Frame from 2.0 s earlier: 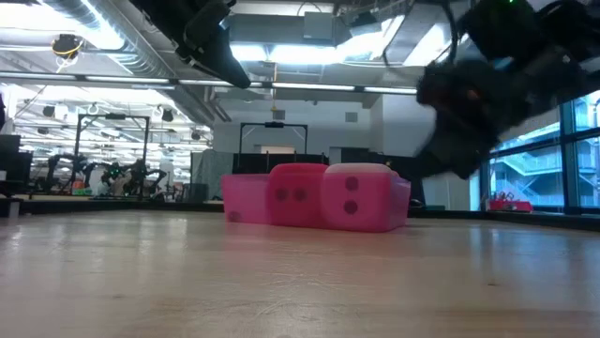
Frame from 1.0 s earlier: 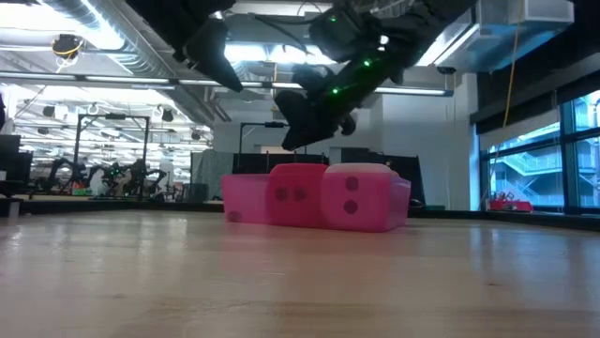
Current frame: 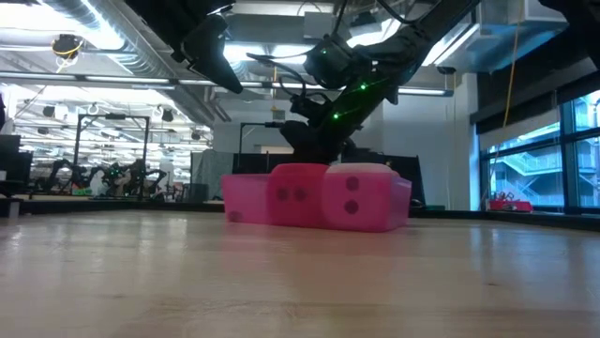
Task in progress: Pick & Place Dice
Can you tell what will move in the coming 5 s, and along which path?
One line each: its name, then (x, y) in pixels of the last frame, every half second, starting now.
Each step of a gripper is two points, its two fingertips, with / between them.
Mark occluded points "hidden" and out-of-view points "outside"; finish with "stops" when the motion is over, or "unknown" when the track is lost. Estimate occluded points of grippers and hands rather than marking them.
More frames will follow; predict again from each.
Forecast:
robot's left gripper: (240, 92)/(243, 92) (239, 93)/(241, 93) (239, 93)/(241, 93) (239, 94)/(241, 94) (225, 60)/(227, 59) outside outside outside outside (142, 32)/(139, 28) (144, 46)/(142, 43)
robot's right gripper: (288, 177)/(297, 176) (296, 167)/(304, 165) (294, 165)/(303, 164) (299, 142)/(306, 141) (356, 71)/(356, 71) (417, 59)/(417, 60) (478, 39)/(478, 40) (499, 4)/(498, 5) (491, 16)/(490, 16) (481, 49)/(480, 50) (478, 68)/(477, 69)

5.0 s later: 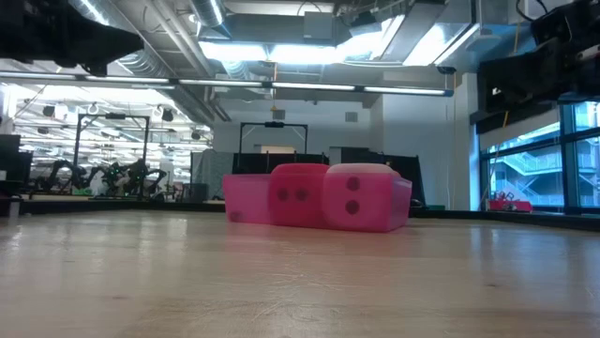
robot's left gripper: (144, 46)/(142, 43) (145, 59)/(143, 55) (145, 65)/(143, 61) (145, 77)/(143, 73) stops
robot's right gripper: (478, 68)/(477, 69) (478, 68)/(477, 68) (478, 76)/(477, 76) (479, 82)/(478, 83) stops

